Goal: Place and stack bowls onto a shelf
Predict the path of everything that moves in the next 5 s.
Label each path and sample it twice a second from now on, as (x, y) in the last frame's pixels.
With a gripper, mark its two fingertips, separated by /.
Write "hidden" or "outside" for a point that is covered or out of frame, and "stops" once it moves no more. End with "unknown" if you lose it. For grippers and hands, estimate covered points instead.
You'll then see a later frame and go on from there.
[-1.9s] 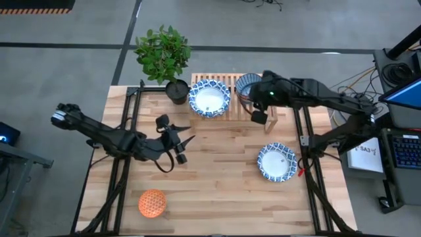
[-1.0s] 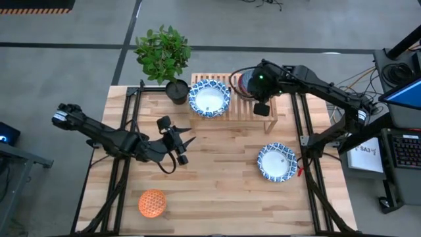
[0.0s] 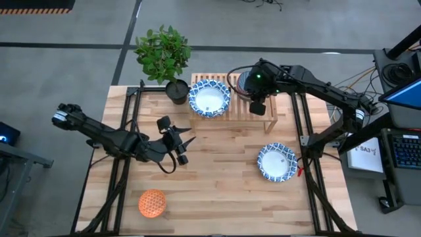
white bowl with blue patterned rim: (277, 162) (277, 162) (277, 162) (277, 162) (277, 162) (277, 162) (276, 162) (257, 165) (223, 151) (205, 116) (208, 93)
robot's left gripper: (192, 129)/(195, 136) (189, 140)/(192, 146) (182, 144)/(186, 150) (182, 140)/(186, 146) stops
robot's right gripper: (248, 96)/(249, 92) (257, 95)/(259, 90) (261, 128)/(262, 124) (263, 166)/(265, 163) (263, 173)/(266, 169) (263, 177)/(266, 173) (261, 176)/(264, 172) (253, 181)/(253, 181) (226, 172)/(226, 172) (217, 134)/(217, 134) (220, 105)/(220, 105)

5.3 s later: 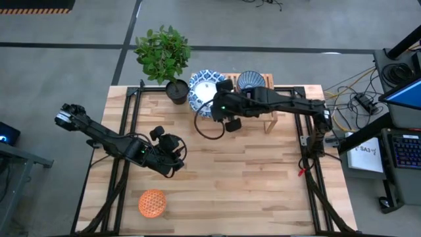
white bowl with blue patterned rim: (209, 89) (205, 92) (206, 93) (207, 95) stops
orange patterned bowl: (152, 203) (152, 203) (152, 203) (152, 203) (152, 203) (152, 203) (152, 203) (152, 203) (152, 203) (156, 204) (177, 192)
robot's left gripper: (181, 139)/(185, 145) (181, 139)/(185, 145) (181, 139)/(185, 145) (181, 139)/(185, 145) (181, 139)/(185, 145) (182, 143)/(185, 149) (179, 168)/(182, 173) (160, 191)/(162, 197) (148, 186)/(149, 193) (150, 191)/(150, 192) (168, 183)/(168, 183)
robot's right gripper: (219, 104)/(219, 104) (214, 106)/(214, 106) (213, 106)/(213, 104) (216, 109)/(215, 102) (226, 121)/(227, 114) (226, 151)/(225, 143) (229, 168)/(228, 161) stops

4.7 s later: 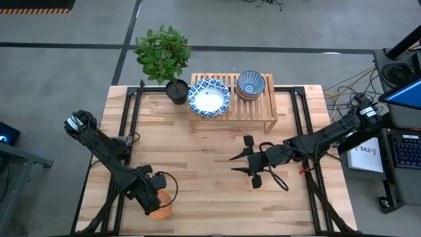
orange patterned bowl: (158, 205) (189, 183) (208, 156) (226, 129) (242, 104) (250, 85) (252, 82) stops
robot's left gripper: (155, 192)/(155, 192) (180, 173)/(180, 173) (203, 139)/(203, 139) (218, 108)/(218, 108) (234, 94)/(234, 94) (239, 76)/(239, 76) (241, 68)/(241, 68) (242, 68)/(242, 69) (242, 72)/(243, 73) (239, 99)/(239, 99) (219, 117)/(219, 117)
robot's right gripper: (231, 169)/(229, 161) (231, 169)/(230, 161) (250, 165)/(248, 157) (260, 160)/(258, 153) (263, 162)/(261, 155) (264, 162)/(262, 155) (265, 161)/(263, 154) (265, 161)/(263, 154) (265, 161)/(263, 154) (270, 162)/(267, 155) (277, 154)/(275, 147)

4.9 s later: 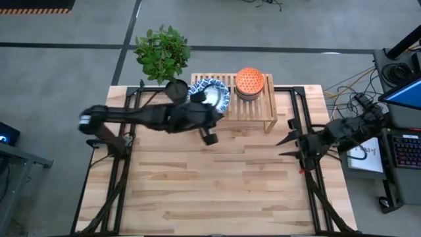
robot's left gripper: (225, 114)/(225, 114) (191, 120)/(191, 120) (169, 119)/(169, 119) (165, 124)/(165, 124) stops
robot's right gripper: (276, 156)/(274, 148) (280, 144)/(279, 137) (285, 136)/(285, 128) (276, 137)/(277, 130) (268, 140)/(269, 134) (267, 139)/(268, 132) stops

